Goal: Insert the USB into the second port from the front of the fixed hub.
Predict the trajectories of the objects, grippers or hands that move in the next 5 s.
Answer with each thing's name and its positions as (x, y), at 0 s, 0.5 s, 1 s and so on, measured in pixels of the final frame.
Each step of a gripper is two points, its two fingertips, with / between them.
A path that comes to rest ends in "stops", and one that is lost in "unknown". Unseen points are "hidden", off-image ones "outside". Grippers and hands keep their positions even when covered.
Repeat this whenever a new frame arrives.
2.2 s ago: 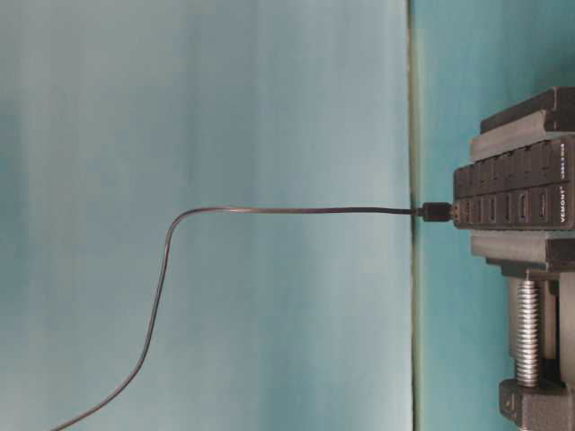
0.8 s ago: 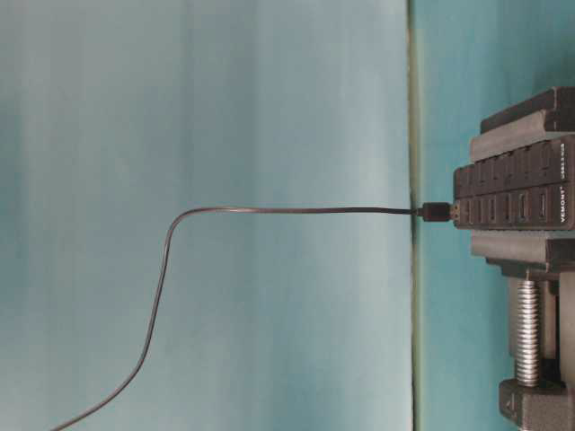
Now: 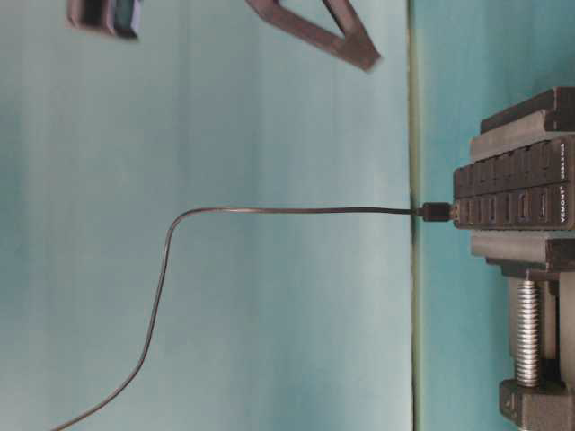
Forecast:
black USB plug with cable: (438, 212) (438, 212) (438, 212) (438, 212) (438, 212) (438, 212) (438, 212) (438, 212) (438, 213) (426, 214) (395, 213)
robot's right gripper: (376, 60)/(376, 60) (403, 124)/(403, 124) (405, 160)/(405, 160) (411, 171)/(411, 171) (404, 181)/(396, 179) (434, 187)/(394, 181) (443, 225)/(402, 213) (437, 224)/(405, 215) (423, 220)/(417, 218) (423, 219)/(419, 218) (350, 209)/(347, 208)

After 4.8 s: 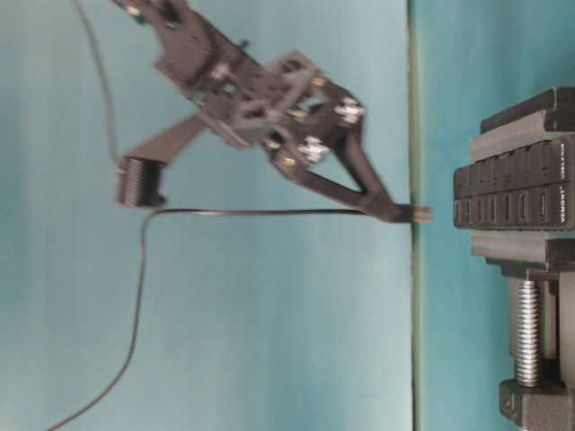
black USB plug with cable: (404, 214) (380, 212) (356, 210) (359, 210) (395, 212) (443, 212) (478, 212) (492, 211) (494, 202) (493, 207) (500, 208)
robot's right gripper: (384, 217)/(380, 215) (322, 207)/(319, 206) (327, 209)/(324, 208) (330, 216)/(327, 215) (371, 209)/(368, 209) (425, 219)/(420, 219) (462, 218)/(456, 217) (473, 214)/(467, 214) (475, 200)/(469, 201) (476, 207)/(470, 207) (482, 211)/(476, 211)

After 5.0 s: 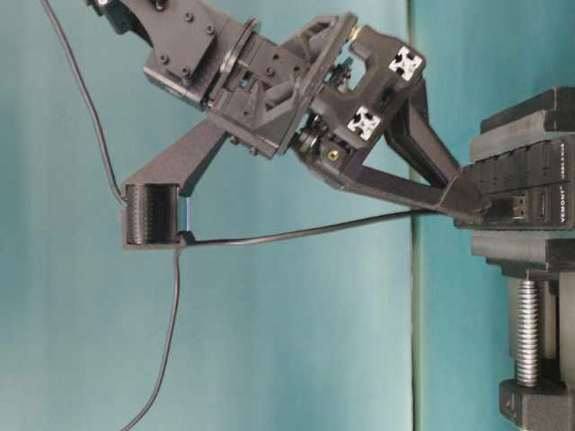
robot's right gripper: (482, 212)/(476, 212) (487, 214)/(481, 214) (508, 201)/(501, 201) (521, 196)/(514, 196) (536, 182)/(529, 182) (532, 191)/(521, 191) (552, 189)/(495, 190) (512, 196)/(465, 194) (440, 155)/(407, 161) (375, 109)/(355, 125) (369, 97)/(350, 117)

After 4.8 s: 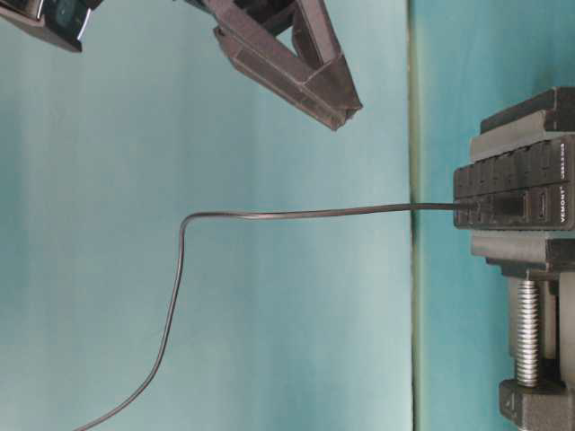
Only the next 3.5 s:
robot's right gripper: (362, 103)/(344, 121) (372, 95)/(353, 115) (378, 91)/(357, 112) (378, 90)/(357, 112) (385, 85)/(363, 108) (386, 84)/(364, 107) (391, 81)/(368, 104) (410, 68)/(383, 94)

